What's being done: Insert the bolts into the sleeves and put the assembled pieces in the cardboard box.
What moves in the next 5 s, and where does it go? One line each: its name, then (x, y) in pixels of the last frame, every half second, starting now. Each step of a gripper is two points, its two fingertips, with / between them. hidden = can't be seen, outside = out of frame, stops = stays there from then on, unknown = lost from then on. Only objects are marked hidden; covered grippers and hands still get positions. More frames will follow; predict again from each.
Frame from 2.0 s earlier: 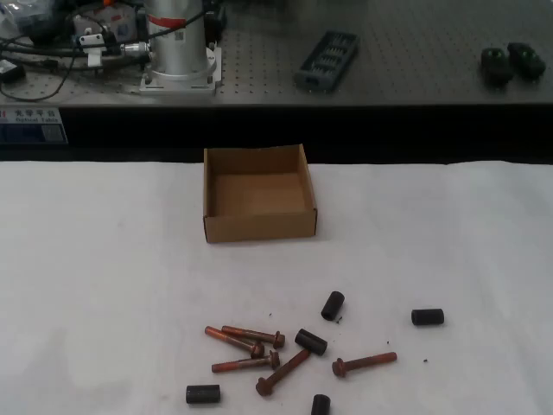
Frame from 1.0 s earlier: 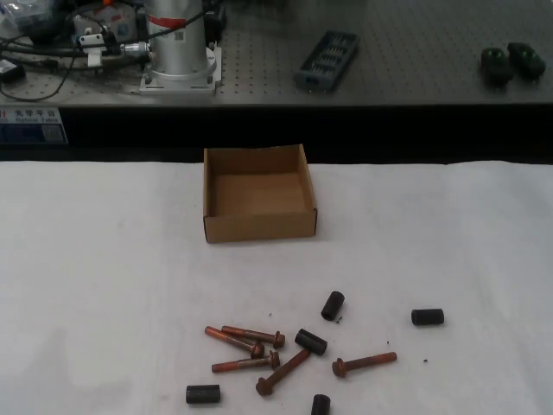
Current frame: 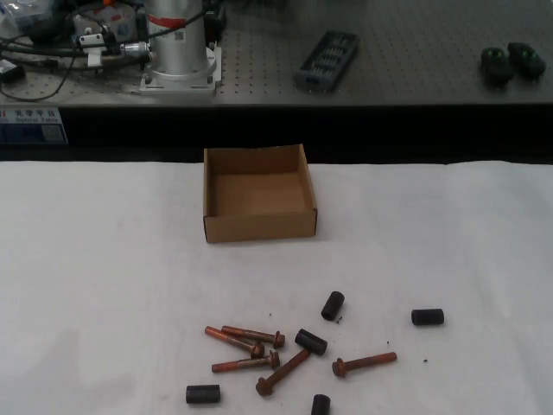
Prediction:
robot's left gripper: outside outside outside outside outside outside outside (39, 274)/(40, 274) (50, 279)/(51, 279) stops
robot's right gripper: outside outside outside outside outside outside outside (392, 261)/(394, 261) (346, 288)/(357, 293) (316, 332)/(326, 336) (322, 337)/(331, 343)

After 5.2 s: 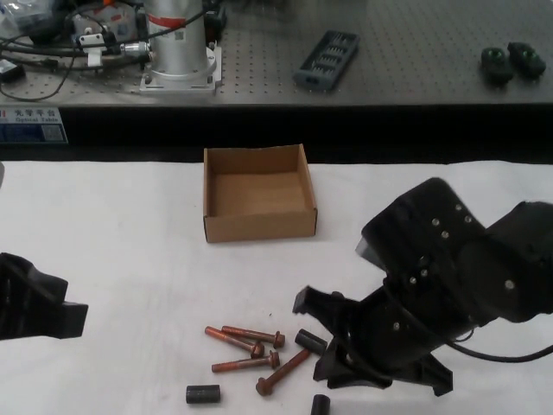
robot's left gripper: (50, 284)/(51, 284) (50, 284)/(51, 285) (50, 284)/(51, 285) (50, 284)/(51, 285) (50, 284)/(51, 285) (48, 299)/(49, 300) (47, 301)/(49, 301) (44, 314)/(45, 315) (41, 325)/(42, 326) stops
robot's right gripper: (322, 373)/(331, 378) (300, 390)/(309, 394) (258, 378)/(267, 382) (236, 367)/(245, 370) (253, 359)/(262, 363) (307, 351)/(315, 355) (322, 339)/(331, 343) (339, 366)/(348, 369) (370, 402)/(380, 403) outside outside

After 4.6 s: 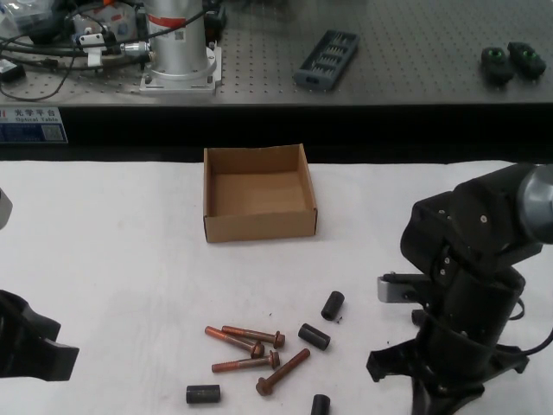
rusty flange bolt: hidden hidden hidden (524, 392) (531, 394) (514, 377) (485, 351) (453, 338) (439, 333) (423, 333) (436, 339)
black cylindrical sleeve: (428, 317) (428, 317) (428, 317) (428, 317) (428, 317) (428, 317) (428, 317) (428, 317) (422, 315) (403, 313) (401, 313)
robot's right gripper: outside outside (525, 413)/(536, 412) (530, 397)/(541, 394) outside (544, 388)/outside (499, 347)/(509, 347) (458, 331)/(466, 333) (439, 332)/(447, 335) (416, 330)/(424, 334) (430, 330)/(439, 334)

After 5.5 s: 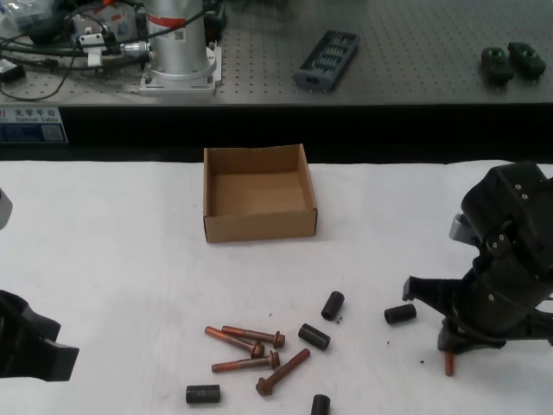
rusty flange bolt: (449, 345) (471, 363) (478, 372) (461, 333) (443, 246) (473, 211) (496, 207) (511, 206) (510, 209) (510, 222) (509, 232)
robot's left gripper: (41, 325)/(42, 325) (41, 325)/(42, 325) (41, 325)/(42, 325) (67, 312)/(68, 313) (114, 366)/(114, 366) (183, 401)/(185, 404) (185, 371)/(192, 405) (200, 359)/(206, 391) (192, 384)/outside (202, 379)/(202, 410) (207, 361)/(207, 391)
robot's right gripper: (454, 352)/(464, 354) (479, 375)/(489, 374) (481, 378)/(486, 377) (435, 355)/(439, 355) (441, 220)/(446, 220) (475, 205)/(480, 205) (493, 211)/(498, 211) (510, 200)/(514, 200) (508, 201)/(512, 201) (504, 203)/(508, 202) (508, 229)/(512, 229)

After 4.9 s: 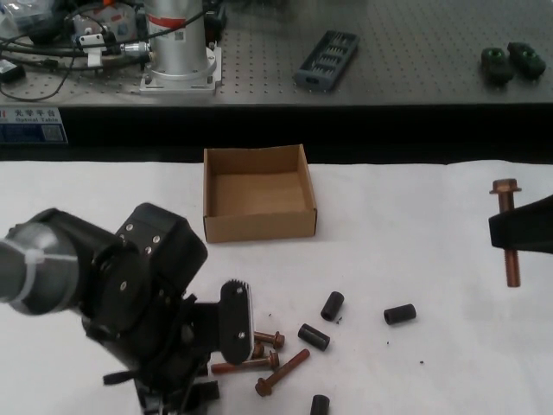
rusty flange bolt: (509, 232) (509, 235) (509, 237) (509, 237) (509, 237) (509, 237) (508, 236) (495, 212) (466, 200) (419, 217) (382, 273)
black cylindrical sleeve: (202, 392) (202, 392) (201, 392) (202, 393) hidden hidden hidden hidden (261, 343) (309, 307) (355, 340)
robot's left gripper: (202, 372)/(202, 403) (213, 356)/(213, 381) (210, 367)/(211, 392) (204, 375)/(206, 397) (206, 404)/outside (218, 402)/outside outside outside (265, 329)/(277, 335) (296, 296)/(309, 297) (352, 340)/(366, 344)
robot's right gripper: (508, 228)/(512, 228) (508, 229)/(512, 229) (506, 230)/(511, 230) (506, 230)/(510, 230) (506, 230)/(510, 230) (506, 230)/(510, 230) (506, 230)/(510, 230) (497, 208)/(501, 208) (456, 202)/(458, 203) (426, 198)/(428, 200) (375, 283)/(377, 283)

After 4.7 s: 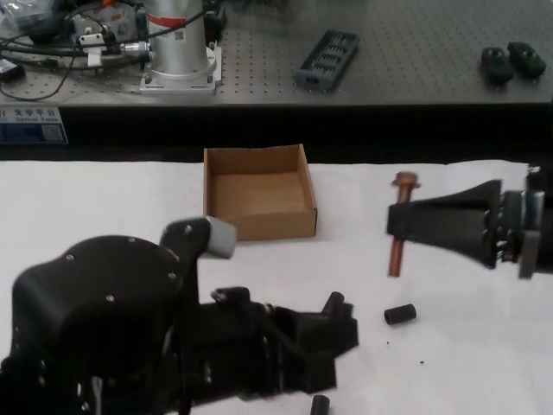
rusty flange bolt: (400, 224) (378, 284) (378, 286) (377, 286) (376, 283) (366, 287) (334, 279) (287, 238) (239, 198) (232, 195) (226, 193)
black cylindrical sleeve: (341, 323) (360, 345) (367, 353) (370, 350) (368, 331) (361, 309) (336, 275) (289, 231) (243, 187) (237, 185) (231, 183)
robot's left gripper: (331, 317)/(345, 320) (356, 347)/(370, 351) (369, 368)/(382, 373) (366, 354)/(379, 359) (354, 318)/(369, 321) (356, 309)/(370, 312) (333, 264)/(348, 265) (250, 227)/(263, 225) (231, 183)/(243, 184) (235, 180)/(246, 182) (222, 181)/(232, 183)
robot's right gripper: (387, 226)/(389, 227) (375, 283)/(377, 283) (374, 281)/(376, 282) (374, 281)/(376, 281) (375, 277)/(376, 277) (373, 279)/(375, 279) (372, 238)/(381, 243) (412, 330)/(416, 331) (416, 341)/(419, 341) (420, 346)/(423, 346) (429, 338)/(432, 337)

